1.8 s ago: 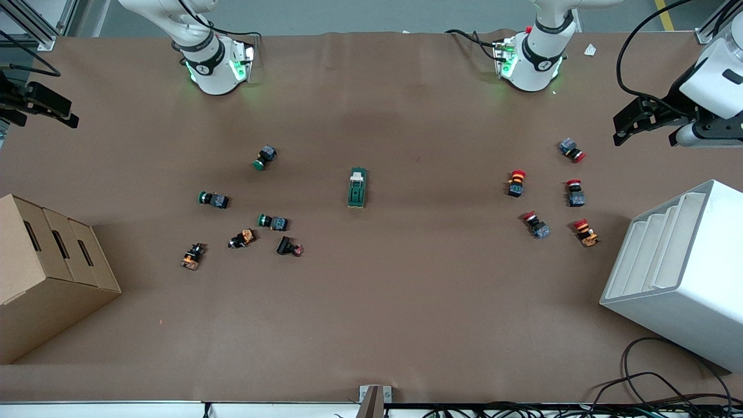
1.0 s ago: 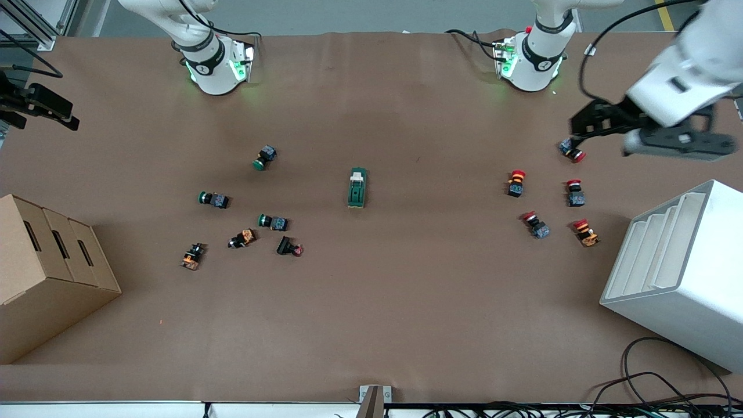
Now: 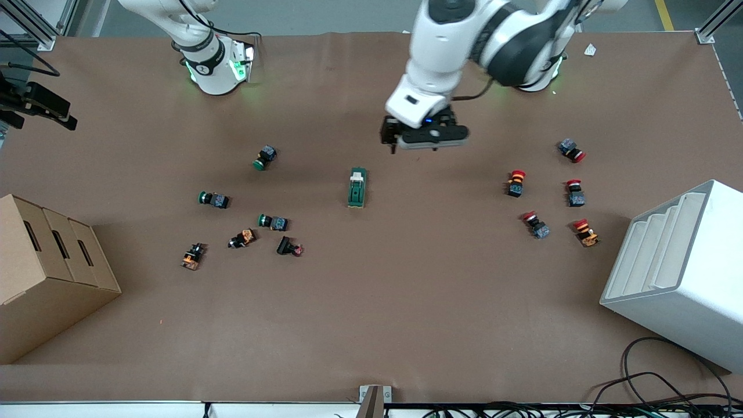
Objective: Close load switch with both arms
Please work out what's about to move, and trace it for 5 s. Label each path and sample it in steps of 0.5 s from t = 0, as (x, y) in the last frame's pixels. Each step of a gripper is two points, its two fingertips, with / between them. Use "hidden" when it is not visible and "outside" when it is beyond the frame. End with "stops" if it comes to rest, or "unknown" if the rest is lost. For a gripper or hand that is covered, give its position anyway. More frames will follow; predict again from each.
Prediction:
robot's left gripper: (393, 151)/(432, 148) (346, 156)/(378, 152) (334, 155)/(364, 154) (339, 160)/(367, 161) (342, 167)/(370, 170) (343, 175)/(371, 178) stops
robot's right gripper: (24, 124)/(74, 126) (33, 137)/(81, 139) (57, 167)/(102, 168) (102, 168)/(141, 173) (194, 166)/(228, 181) (267, 166)/(297, 180) (318, 172)/(345, 185) (345, 161)/(370, 175) (350, 166)/(374, 180) (354, 169)/(377, 183) (355, 172)/(377, 185)

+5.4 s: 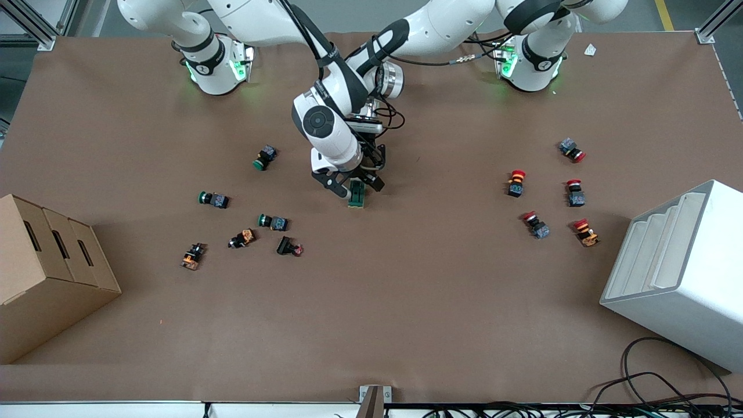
white load switch lever: (356, 179) (356, 184) (355, 189) hidden hidden (355, 202) stops
robot's left gripper: (345, 175)/(373, 178) (345, 175)/(373, 178) (345, 175)/(373, 178) (345, 176)/(373, 179) (345, 176)/(373, 179) (346, 176)/(373, 179) (346, 177)/(373, 180) (344, 179)/(372, 182) (336, 180)/(366, 179) (329, 178)/(361, 174) (353, 180)/(391, 174)
robot's right gripper: (356, 173)/(378, 188) (355, 182)/(377, 199) (355, 184)/(377, 200) (358, 198)/(379, 215) (356, 204)/(377, 221) (334, 217)/(358, 233) (230, 221)/(263, 231) (109, 191)/(149, 192) (38, 173)/(86, 174) (38, 173)/(87, 173) (33, 166)/(83, 166)

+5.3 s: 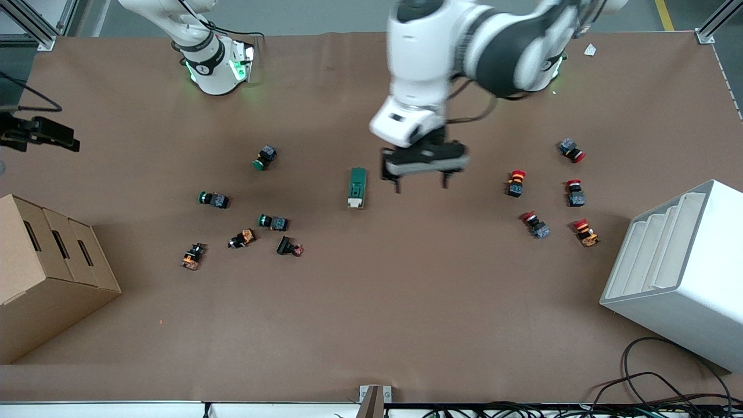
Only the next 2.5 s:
robot's left gripper: (398, 191)/(441, 186) (522, 207)/(571, 203) (595, 181)/(648, 180) (623, 154)/(674, 159) (616, 129)/(668, 134) (620, 128)/(672, 133)
robot's right gripper: (27, 146)/(77, 146) (18, 117)/(68, 117) (15, 114)/(65, 114) (10, 113)/(61, 114) (13, 116)/(64, 117) (16, 115)/(66, 116)

